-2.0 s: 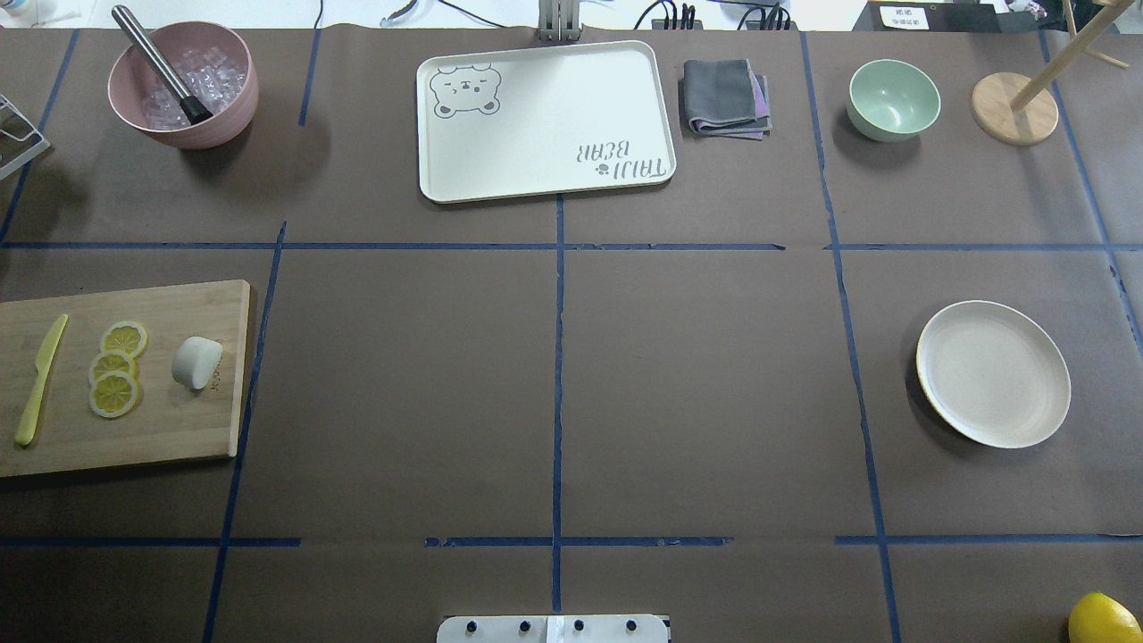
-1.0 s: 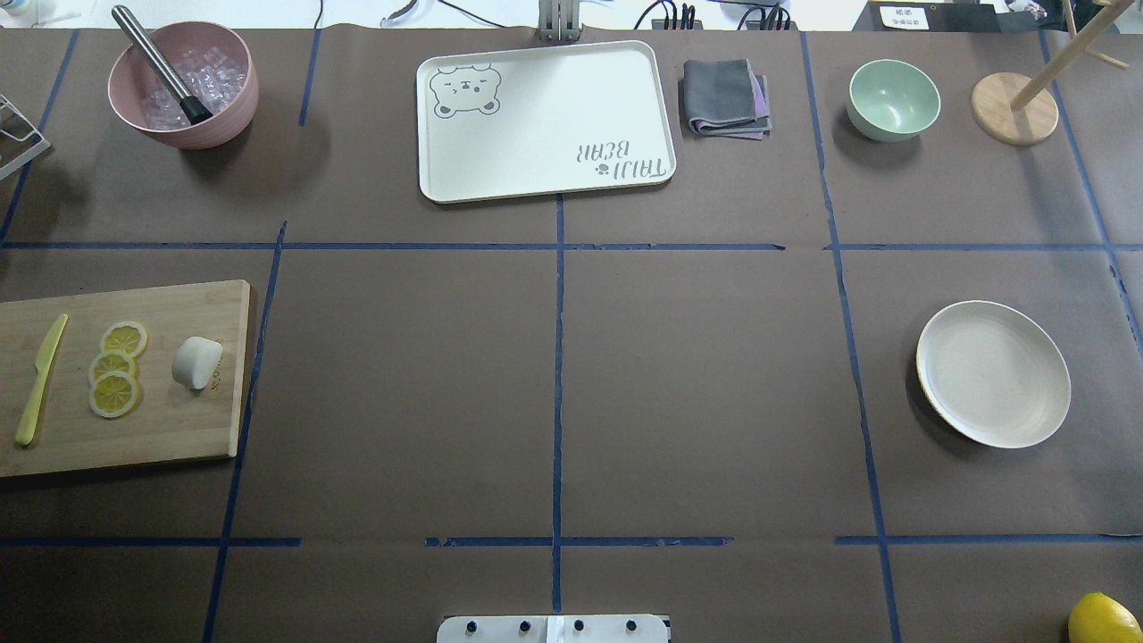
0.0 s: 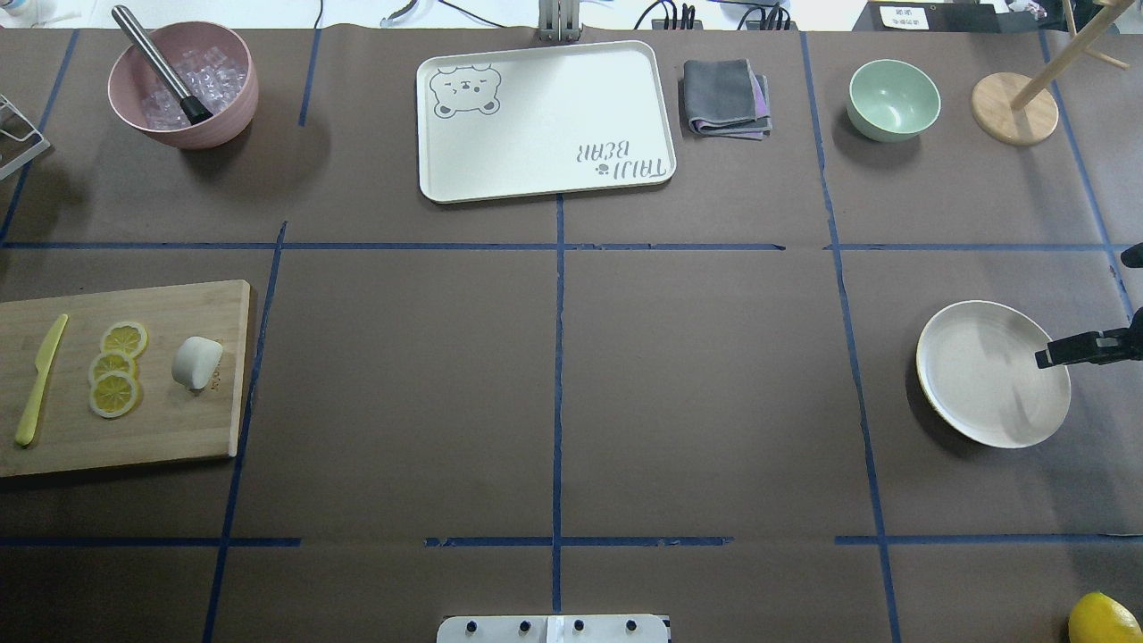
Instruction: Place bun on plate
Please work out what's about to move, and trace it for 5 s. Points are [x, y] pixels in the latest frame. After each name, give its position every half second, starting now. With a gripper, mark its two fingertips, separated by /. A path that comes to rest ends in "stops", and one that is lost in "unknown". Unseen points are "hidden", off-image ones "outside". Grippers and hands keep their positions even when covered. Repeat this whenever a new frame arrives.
round cream plate: [993, 373] [993, 373] [968, 365] [870, 331] [697, 305] [597, 328] [546, 341] stops
robot's right gripper: [1038, 360]/[1094, 357] [1044, 372]/[1074, 370] [1043, 366]/[1046, 366] [939, 307]/[942, 306] [764, 274]/[766, 274] [656, 320]/[659, 320] [616, 333]/[621, 333] [642, 307]/[689, 308] [814, 249]/[883, 231] [1061, 251]/[1123, 219] outside

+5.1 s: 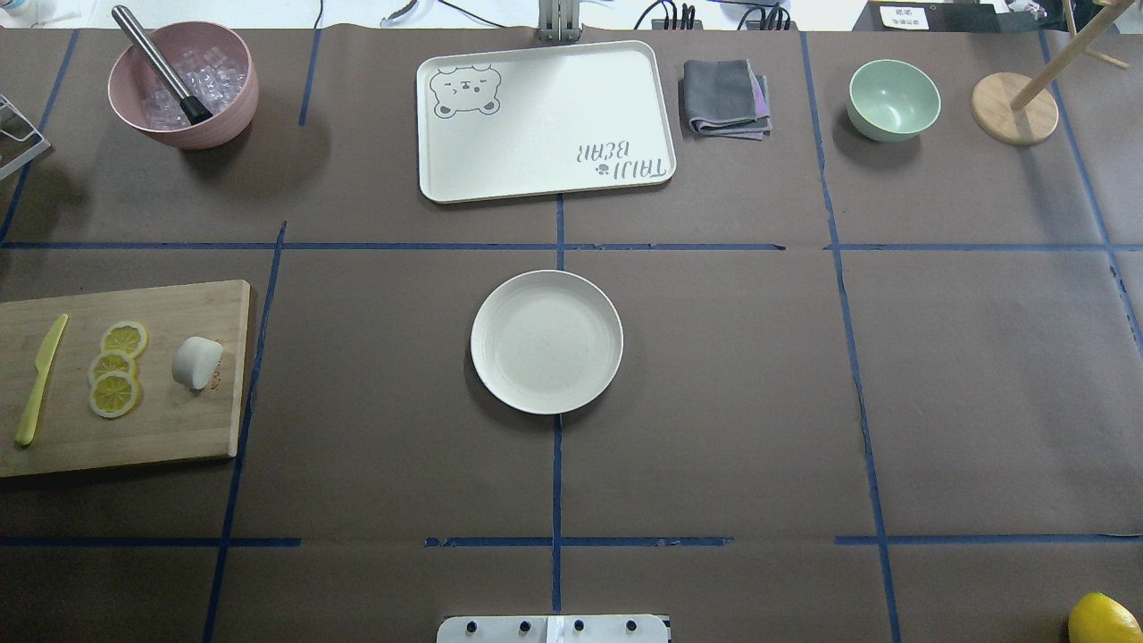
white bun: [196, 363] [196, 363] [196, 363] [196, 363] [198, 363] [200, 363] [217, 352] [282, 324] [422, 325] [534, 351] [555, 359]
robot's left gripper: outside outside [41, 272]/[101, 294] [159, 333]/[222, 351] [169, 353]/[231, 371] [171, 357]/[229, 373] [199, 357]/[213, 361] [265, 320]/[280, 323] [433, 324]/[449, 323] [536, 355]/[553, 353] [533, 362]/[585, 357]

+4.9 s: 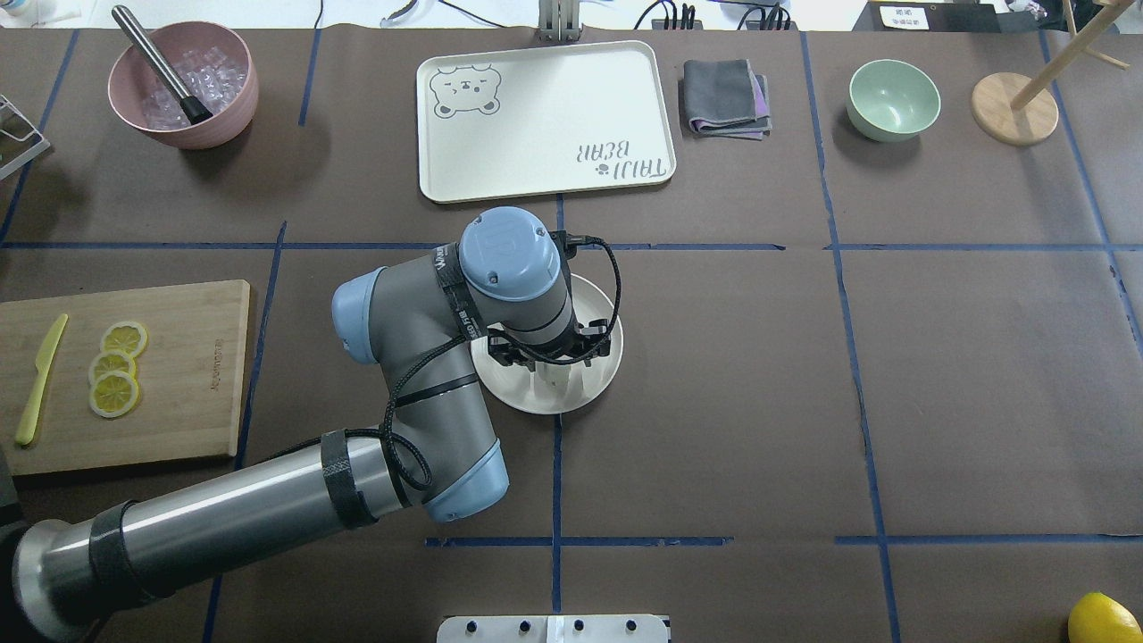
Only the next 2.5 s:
robot's left gripper: [537, 363]/[581, 359] [470, 328]/[537, 327] [228, 251]/[291, 271] outside outside outside

